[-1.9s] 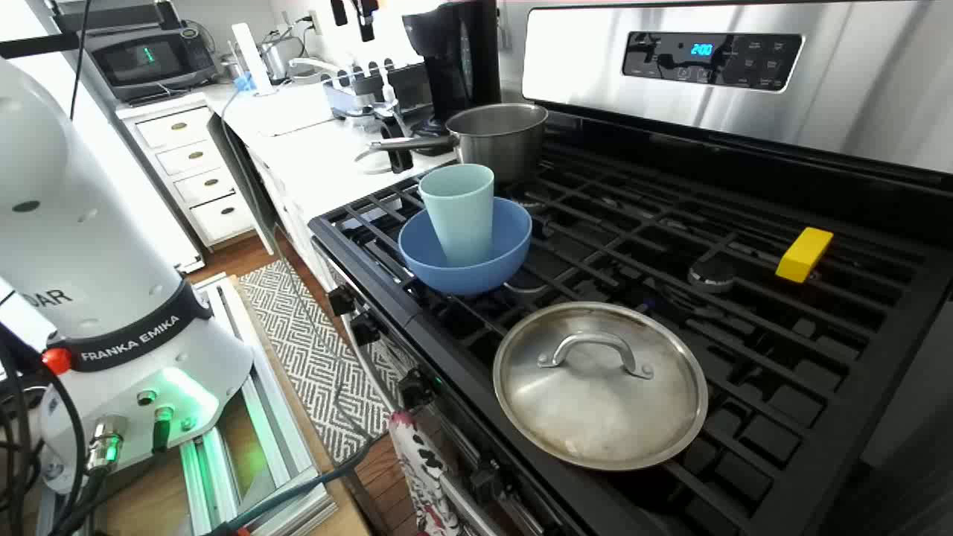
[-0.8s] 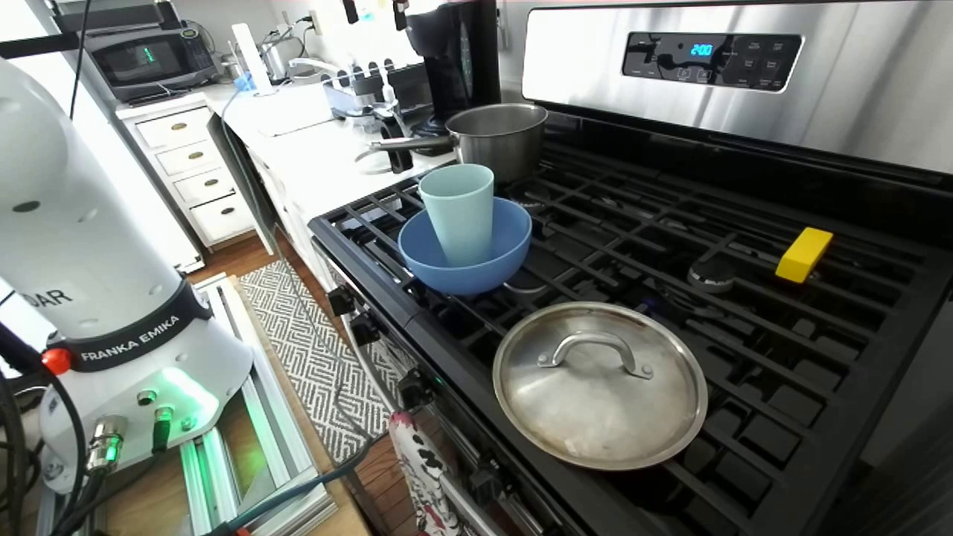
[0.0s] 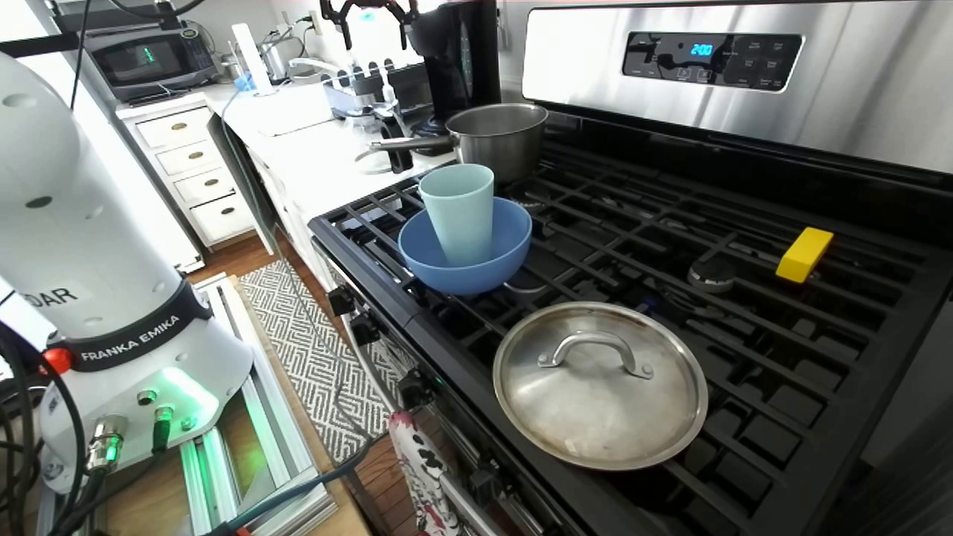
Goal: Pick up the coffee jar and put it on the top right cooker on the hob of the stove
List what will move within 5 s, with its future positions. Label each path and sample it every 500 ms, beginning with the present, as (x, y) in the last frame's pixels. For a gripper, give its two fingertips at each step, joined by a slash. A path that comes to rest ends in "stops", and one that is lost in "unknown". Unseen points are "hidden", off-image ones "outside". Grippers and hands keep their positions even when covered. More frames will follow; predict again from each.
gripper: (403, 49)/(352, 49) (388, 81)/(339, 81) (396, 119)/(353, 124) (400, 114)/(360, 121) (400, 121)/(361, 129) (405, 121)/(368, 129) (408, 119)/(373, 129) (410, 121)/(380, 132) (402, 118)/(373, 129) (396, 122)/(377, 129) (387, 127)/(375, 129)

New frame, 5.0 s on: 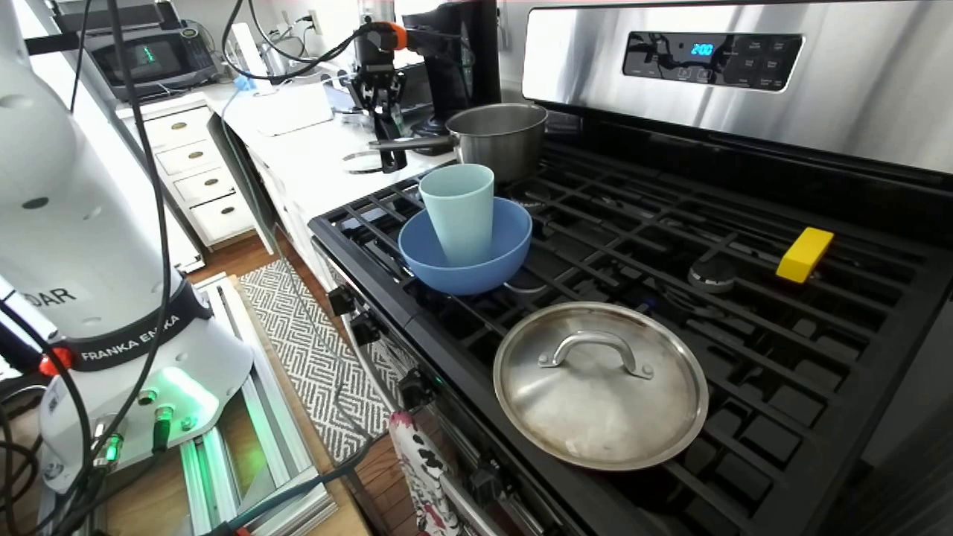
glass coffee pot with black handle: (371, 138) (370, 130) (371, 118) (376, 110) (383, 101) (400, 86) (422, 75) (441, 73) (484, 52) (534, 48) (551, 65)
gripper: (387, 127)/(375, 129) (387, 114)/(375, 116) (386, 99)/(373, 103) (390, 88)/(376, 93) (392, 83)/(376, 86) (405, 61)/(388, 65) (420, 53)/(402, 57) (444, 56)/(425, 60) (489, 33)/(469, 38) (534, 20)/(512, 26) (537, 40)/(515, 45)

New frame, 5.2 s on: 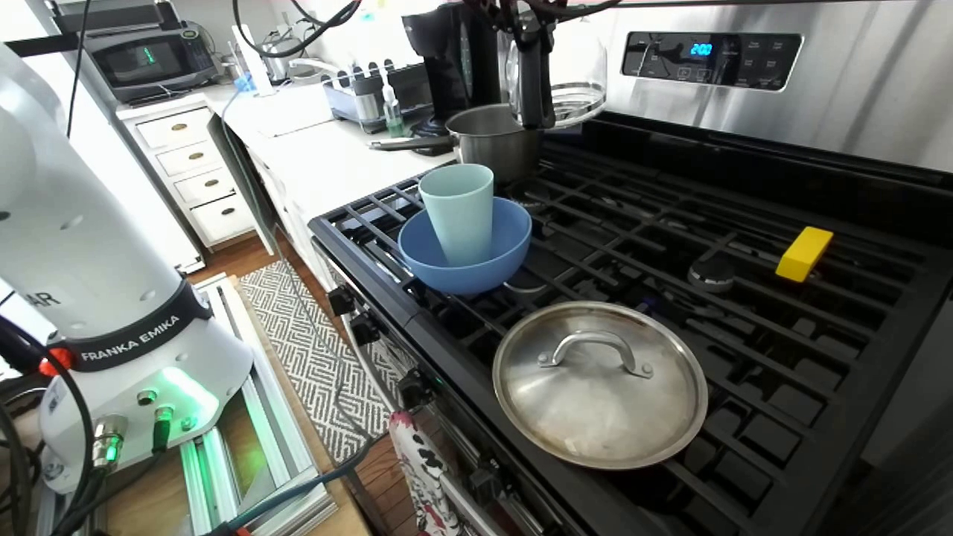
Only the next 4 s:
glass coffee pot with black handle: (557, 73) (604, 84) (648, 118) (668, 159) (673, 182) (669, 190) (670, 196) (677, 198) (676, 203)
gripper: (550, 50)/(528, 54) (593, 59)/(568, 62) (626, 94)/(600, 95) (647, 142)/(622, 139) (639, 168)/(617, 163) (636, 177)/(615, 170) (643, 184)/(621, 177) (650, 185)/(628, 178) (675, 173)/(626, 160)

